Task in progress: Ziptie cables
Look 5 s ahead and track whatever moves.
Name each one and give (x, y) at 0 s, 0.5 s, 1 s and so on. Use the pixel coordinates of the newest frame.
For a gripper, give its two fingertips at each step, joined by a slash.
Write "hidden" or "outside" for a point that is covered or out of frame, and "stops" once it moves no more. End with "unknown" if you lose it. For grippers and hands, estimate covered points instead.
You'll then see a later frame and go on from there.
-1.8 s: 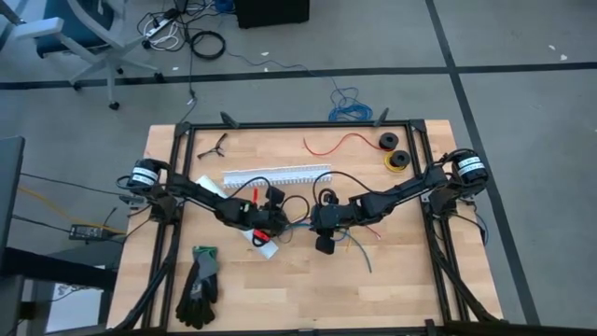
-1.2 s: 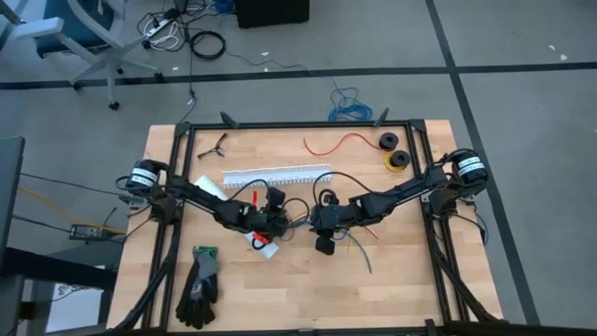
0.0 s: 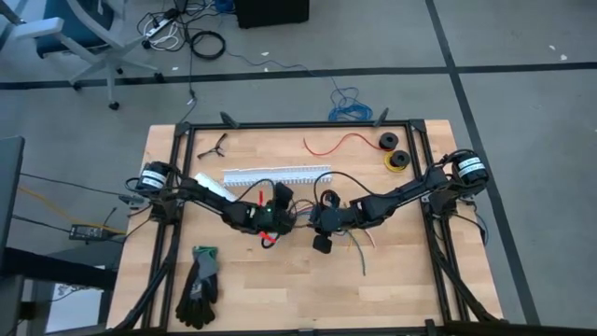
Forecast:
black zip tie: (306, 212) (293, 211) (288, 209) (288, 209) (290, 211) (290, 211) (291, 211) (291, 211) (292, 212) (296, 209) (304, 206)
robot's left gripper: (292, 197)/(292, 197) (290, 206)/(290, 206) (287, 206)/(287, 206) (288, 206)/(288, 206) (290, 207)/(290, 207) (290, 207)/(290, 207) (291, 207)/(291, 207) (291, 207)/(291, 207) (290, 209)/(290, 212) (271, 199)/(275, 206) (277, 214)/(280, 221)
robot's right gripper: (308, 226)/(309, 222) (297, 216)/(299, 212) (288, 220)/(290, 216) (287, 216)/(289, 212) (289, 215)/(289, 215) (289, 217)/(289, 216) (288, 219)/(289, 216) (288, 216)/(289, 213) (291, 215)/(292, 214) (293, 215)/(293, 215) (301, 216)/(301, 216)

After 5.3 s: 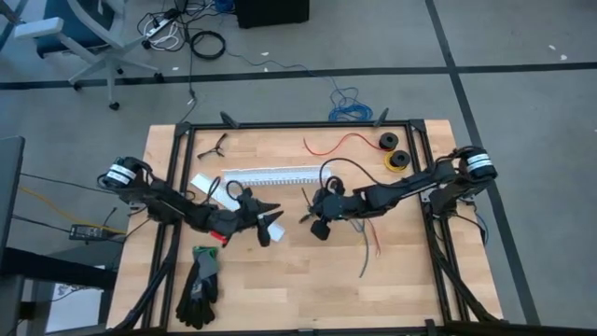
multicolored wire bundle: (345, 222) (345, 218) (345, 218) (345, 218) (344, 219) (334, 220) (326, 222) stops
robot's left gripper: (281, 205)/(284, 211) (287, 206)/(290, 213) (298, 211)/(300, 220) (301, 204)/(305, 216) (303, 212)/(303, 213) (284, 210)/(284, 212) (270, 205)/(273, 212) (289, 205)/(293, 217) (286, 202)/(288, 213) (303, 208)/(303, 216) (305, 205)/(305, 211)

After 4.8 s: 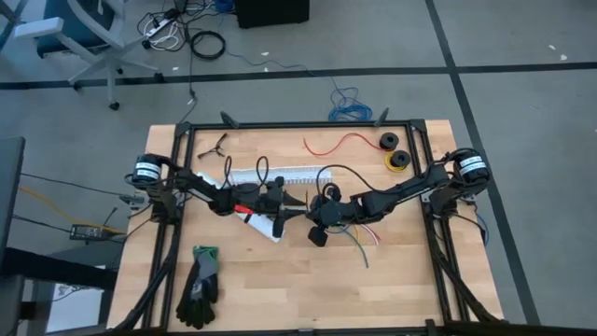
black zip tie: (308, 205) (306, 207) (307, 206) (307, 204) (308, 200) (312, 195) (310, 191) (309, 191) (313, 192) (321, 192) (319, 197)
robot's left gripper: (305, 204)/(306, 211) (307, 206)/(307, 212) (307, 203)/(307, 203) (308, 198)/(308, 198) (308, 189)/(308, 189) (307, 179)/(307, 179) (303, 172)/(303, 172) (302, 170)/(302, 170) (302, 173)/(303, 177) (302, 181)/(303, 189) (297, 203)/(297, 211)
robot's right gripper: (305, 217)/(305, 217) (305, 216)/(305, 216) (305, 215)/(305, 215) (310, 213)/(310, 213) (316, 214)/(316, 214) (323, 217)/(323, 217) (324, 218)/(324, 218) (325, 217)/(325, 217) (321, 219)/(321, 219) (320, 216)/(322, 213) (341, 215)/(344, 211)

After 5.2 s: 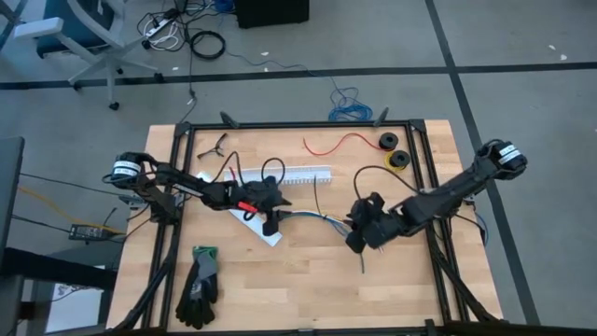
multicolored wire bundle: (332, 225) (332, 225) (336, 221) (347, 203) (343, 185) (342, 175) (343, 172) (338, 159) (332, 147) stops
black zip tie: (317, 199) (317, 200) (327, 199) (358, 203) (355, 193) (353, 183) (352, 172) (348, 159) (345, 145) (349, 152) (352, 158)
robot's left gripper: (292, 204)/(292, 213) (286, 213)/(287, 220) (293, 209)/(293, 211) (315, 177)/(315, 179) (316, 149)/(317, 151) (314, 151)/(314, 153) (319, 145)/(319, 147) (315, 129)/(316, 131) (307, 119)/(307, 121) (303, 131)/(303, 133) (310, 128)/(310, 130)
robot's right gripper: (344, 221)/(346, 217) (349, 221)/(351, 217) (347, 221)/(350, 217) (352, 208)/(355, 204) (356, 194)/(360, 191) (355, 192)/(364, 184) (341, 176)/(353, 166) (339, 170)/(345, 165) (334, 165)/(337, 162) (345, 166)/(345, 166) (359, 163)/(361, 162)

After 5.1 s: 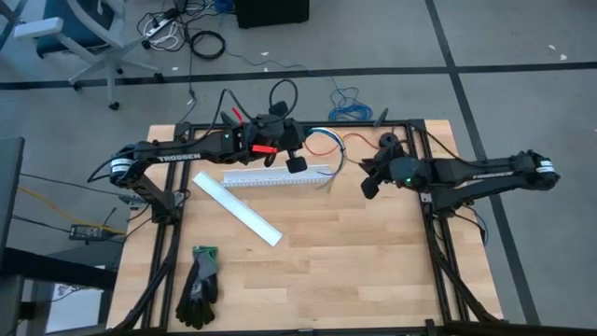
multicolored wire bundle: (333, 151) (341, 154) (339, 141) (333, 139) (315, 160) (299, 166) (289, 171) (285, 173) stops
black zip tie: (353, 159) (356, 158) (353, 142) (342, 138) (314, 161) (293, 177) (273, 193) (269, 196) (268, 197) (268, 197) (272, 183)
robot's left gripper: (310, 128)/(311, 131) (316, 131)/(317, 133) (320, 121)/(321, 123) (315, 116)/(316, 119) (267, 150)/(268, 152) (253, 162)/(253, 164) (241, 167)/(241, 168) (240, 167)/(240, 168) (239, 172)/(239, 174) (237, 173)/(237, 176) (234, 173)/(235, 178)
robot's right gripper: (359, 164)/(361, 161) (341, 163)/(348, 153) (329, 156)/(332, 151) (331, 157)/(331, 157) (332, 163)/(332, 163) (325, 166)/(325, 166) (313, 169)/(313, 169) (310, 174)/(310, 173) (308, 176)/(308, 176) (307, 176)/(307, 174) (307, 174)/(306, 168)

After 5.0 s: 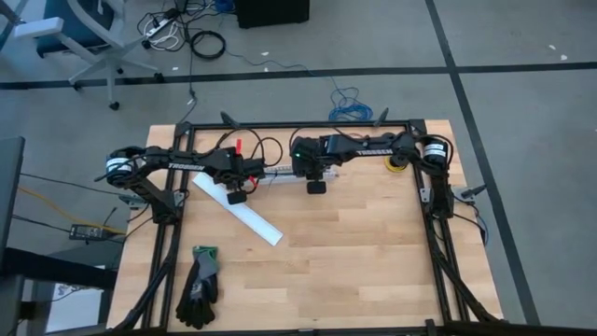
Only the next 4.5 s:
black zip tie: (272, 183) (271, 173) (270, 170) (270, 168) (270, 168) (270, 168) (270, 168) (270, 168) (271, 171) (272, 173)
flat white duct cover: (237, 209) (237, 209) (237, 209) (237, 209) (237, 209) (237, 209) (237, 209) (237, 209) (242, 214) (247, 222)
robot's left gripper: (234, 173)/(235, 178) (228, 169)/(230, 176) (228, 172)/(232, 179) (257, 189)/(259, 195) (255, 174)/(259, 181) (252, 172)/(256, 179) (232, 184)/(235, 192) (232, 193)/(234, 200) stops
robot's right gripper: (307, 174)/(306, 168) (320, 166)/(321, 159) (350, 196)/(352, 190) (321, 208)/(322, 202) (298, 204)/(298, 198) (281, 203)/(282, 197) (265, 211)/(266, 205) (261, 217)/(262, 211) (269, 221)/(270, 218) (308, 215)/(308, 215)

